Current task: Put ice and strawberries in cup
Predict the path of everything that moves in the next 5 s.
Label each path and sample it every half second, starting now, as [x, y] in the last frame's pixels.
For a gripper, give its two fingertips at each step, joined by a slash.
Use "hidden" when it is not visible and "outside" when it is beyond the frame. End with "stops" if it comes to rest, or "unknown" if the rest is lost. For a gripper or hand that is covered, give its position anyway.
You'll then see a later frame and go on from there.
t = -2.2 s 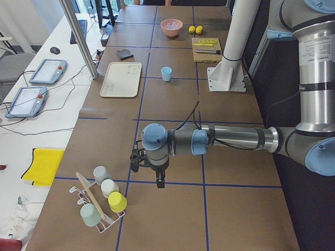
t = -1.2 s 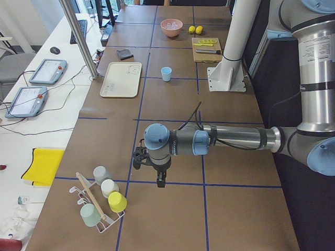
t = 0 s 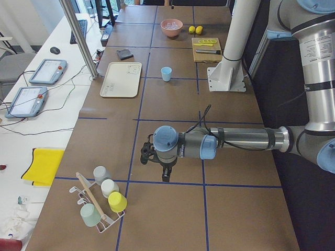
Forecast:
robot's right gripper: [170, 8]/[167, 4] [171, 15]/[169, 11] [172, 20]/[171, 16] [173, 22]/[172, 18] [174, 23]/[172, 19] [174, 23]/[172, 19] [173, 23]/[172, 20] [173, 24]/[172, 21] [173, 24]/[172, 22] stops

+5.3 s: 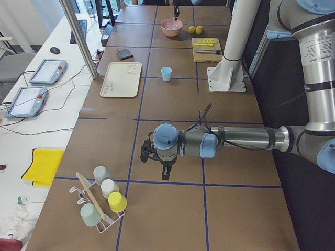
clear ice cube: [176, 20] [170, 25] [167, 33] [168, 48] [169, 63] [168, 67] hidden hidden hidden hidden hidden
robot's right gripper: [173, 19]/[173, 18] [168, 19]/[167, 19] [163, 34]/[164, 33] [166, 53]/[167, 52] [167, 64]/[168, 62] [166, 66]/[167, 65] [165, 67]/[168, 64] [164, 62]/[167, 58] [163, 41]/[166, 38] [166, 28]/[168, 24] [168, 23]/[169, 18]

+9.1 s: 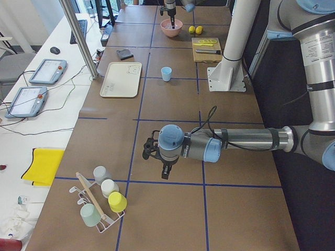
clear ice cube: [173, 28] [173, 26] [171, 30] [169, 44] [166, 58] [167, 63] [167, 67] hidden hidden hidden hidden
robot's right gripper: [171, 27]/[171, 26] [171, 26]/[171, 25] [168, 24]/[168, 23] [166, 37]/[167, 37] [164, 58]/[165, 57] [166, 65]/[167, 64] [165, 67]/[166, 66] [164, 67]/[167, 64] [161, 54]/[164, 51] [158, 33]/[161, 30] [164, 22]/[164, 18]

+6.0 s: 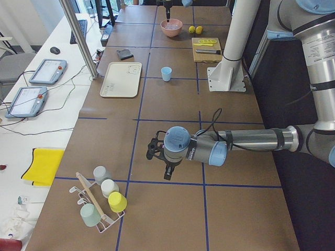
clear ice cube: [169, 28] [169, 28] [169, 28] [169, 28] [169, 28] [169, 28] [169, 27] [169, 27] [168, 29] [167, 37] [167, 45]
robot's right gripper: [165, 21]/[165, 16] [167, 22]/[166, 18] [168, 24]/[167, 20] [168, 25]/[167, 21] [168, 25]/[167, 21] [167, 26]/[166, 22] [167, 26]/[166, 22] [167, 26]/[166, 23] [166, 25]/[166, 23] [165, 21]/[165, 20] [165, 35]/[166, 35]

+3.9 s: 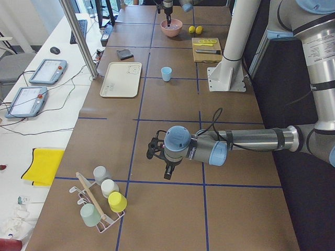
clear ice cube: [169, 27] [168, 35] [167, 43] [166, 51] [166, 64] hidden hidden hidden hidden hidden hidden
robot's left gripper: [168, 174]/[174, 157] [169, 173]/[175, 155] [170, 172]/[176, 154] [170, 171]/[174, 153] [170, 170]/[174, 152] [170, 170]/[174, 152] [170, 169]/[173, 151] [164, 160]/[166, 144] [165, 144]/[166, 131] [167, 142]/[168, 130] [167, 145]/[167, 133]
robot's right gripper: [166, 25]/[166, 24] [165, 21]/[165, 20] [165, 31]/[165, 30] [164, 50]/[165, 49] [164, 67]/[165, 66] [164, 70]/[165, 69] [163, 70]/[166, 67] [160, 48]/[165, 45] [164, 29]/[168, 26] stops

